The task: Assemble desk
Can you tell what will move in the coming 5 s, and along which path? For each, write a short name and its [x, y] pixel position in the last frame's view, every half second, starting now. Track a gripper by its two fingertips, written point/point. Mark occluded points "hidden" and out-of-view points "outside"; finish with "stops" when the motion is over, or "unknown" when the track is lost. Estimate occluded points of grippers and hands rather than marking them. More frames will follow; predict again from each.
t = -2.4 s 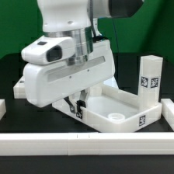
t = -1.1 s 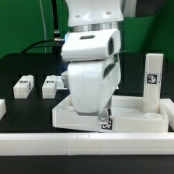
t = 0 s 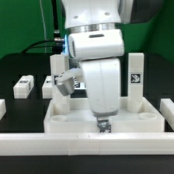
white desk top with legs: [103, 111] [111, 112] [120, 114] stops
gripper: [101, 128]/[101, 127] [120, 125]/[120, 124] [122, 133]/[121, 130] [122, 140]/[119, 125] [121, 141]/[118, 125] [87, 101]/[92, 87] [71, 96]/[91, 84] [16, 81]/[50, 72] [17, 82]/[54, 76] [4, 74]/[34, 68] [17, 74]/[43, 68]

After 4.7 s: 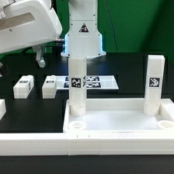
white desk leg: [50, 87] [50, 87] [50, 87] [50, 87] [50, 87] [50, 87] [50, 87] [53, 87] [56, 87] stops
gripper: [7, 74]/[36, 68] [25, 77]/[50, 70] [27, 79]/[50, 73] [29, 80]/[52, 74] [33, 82]/[55, 78] [35, 85]/[57, 82] [40, 85]/[62, 82] [46, 85]/[55, 84] [50, 84]/[51, 84] [42, 77]/[46, 77] [33, 79]/[54, 78]

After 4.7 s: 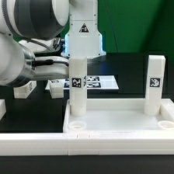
white desk top with legs: [120, 115] [121, 115] [121, 111] [121, 112] [120, 115] stops
gripper: [38, 79]/[49, 78] [29, 77]/[53, 76] [31, 74]/[55, 73] [31, 75]/[56, 73] [26, 73]/[50, 71] [31, 75]/[56, 73] [39, 80]/[63, 77] [40, 84]/[63, 81] [40, 85]/[63, 81] [39, 86]/[62, 82] [32, 91]/[56, 86]

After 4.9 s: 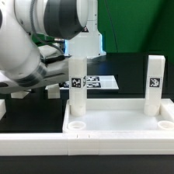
white desk leg: [54, 87] [52, 87] [51, 87] [51, 87] [47, 87] [47, 87] [60, 49] [74, 26] [91, 24] [104, 24] [120, 24]
gripper: [35, 91]/[58, 86] [33, 84]/[57, 80] [33, 85]/[57, 81] [35, 89]/[58, 85] [41, 87]/[51, 86] [41, 87]/[51, 85] [39, 47]/[50, 43] [76, 22]/[89, 19] [81, 23]/[94, 21] [97, 15]/[112, 13] [105, 17]/[122, 16]

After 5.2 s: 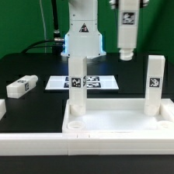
white desk leg: [128, 24] [133, 33] [153, 53] [167, 69] [172, 81] [172, 83] [172, 85] [171, 87] [169, 89] [170, 90] [172, 92]
gripper: [121, 8]/[138, 7] [125, 17]/[143, 16] [157, 50]/outside [156, 52]/outside [169, 68]/outside [170, 70]/outside [169, 70]/outside [167, 76]/outside [162, 75]/outside [163, 75]/outside [165, 77]/outside

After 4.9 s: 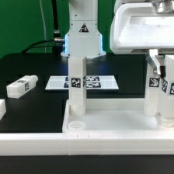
white desk leg: [171, 91] [172, 95] [172, 98] [171, 100] [171, 100] [171, 100] [170, 100] [171, 100] [172, 99] [172, 99] [170, 99]
gripper: [165, 77]/outside [166, 82]/outside [168, 82]/outside [159, 83]/outside [158, 82]/outside [157, 71]/outside [146, 69]/outside [160, 80]/outside [167, 82]/outside [170, 82]/outside [164, 82]/outside

